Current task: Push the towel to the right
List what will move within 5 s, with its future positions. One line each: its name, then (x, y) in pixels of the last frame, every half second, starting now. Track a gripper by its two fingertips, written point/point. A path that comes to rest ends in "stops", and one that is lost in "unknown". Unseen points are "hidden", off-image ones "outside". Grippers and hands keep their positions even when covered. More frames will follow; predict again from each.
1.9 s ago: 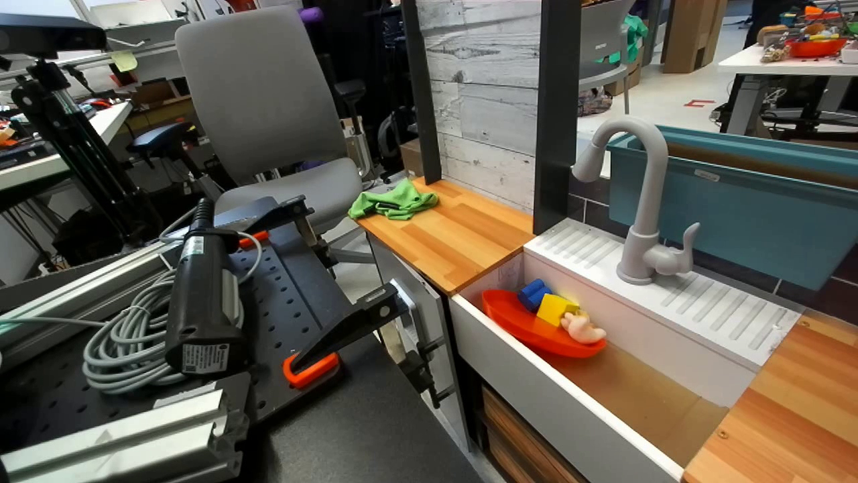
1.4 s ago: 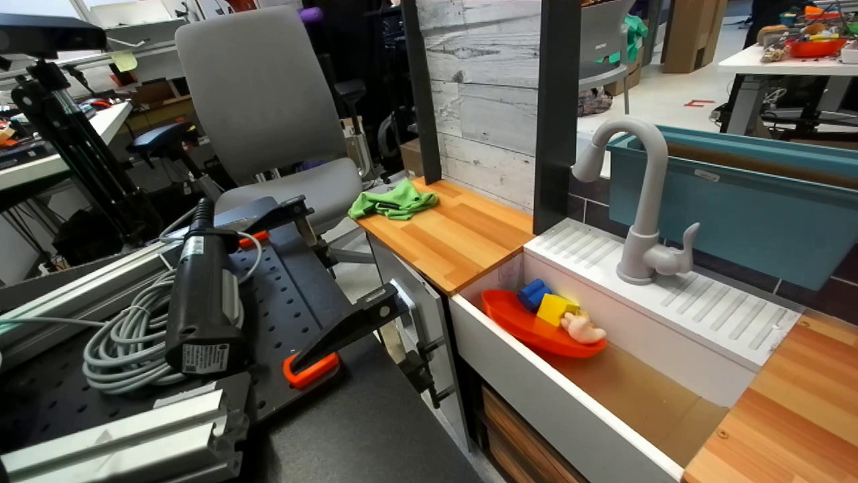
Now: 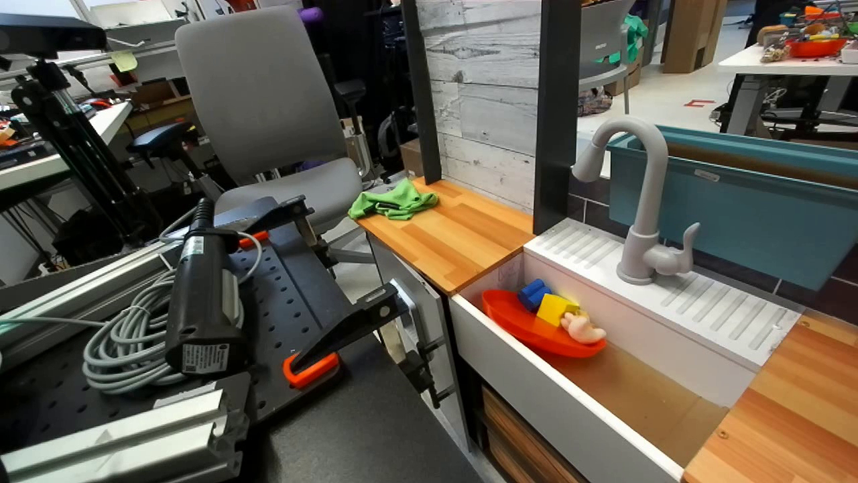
gripper: outside outside outside outside outside (359, 57)/(338, 66) (368, 74)/(346, 81) (364, 87)/(335, 90) (373, 126)/(341, 123) (389, 161)/(359, 154) (397, 187)/(369, 179)

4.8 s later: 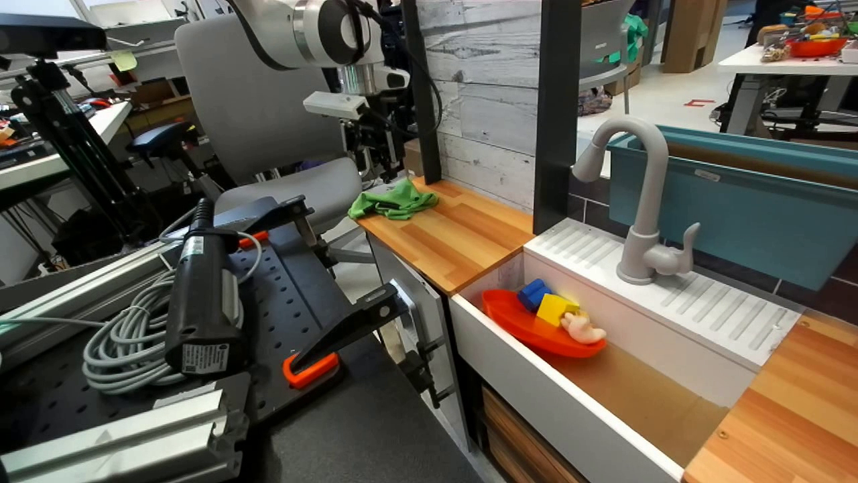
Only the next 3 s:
green towel: (394, 201) (395, 202) (400, 203) (417, 208) (436, 217) (447, 225) (456, 232)
gripper: (393, 177)/(365, 170) (403, 199)/(375, 191) (414, 211)/(386, 203) (430, 216)/(402, 209) (453, 234)/(425, 222) (464, 247)/(437, 230) (458, 214)/(430, 199)

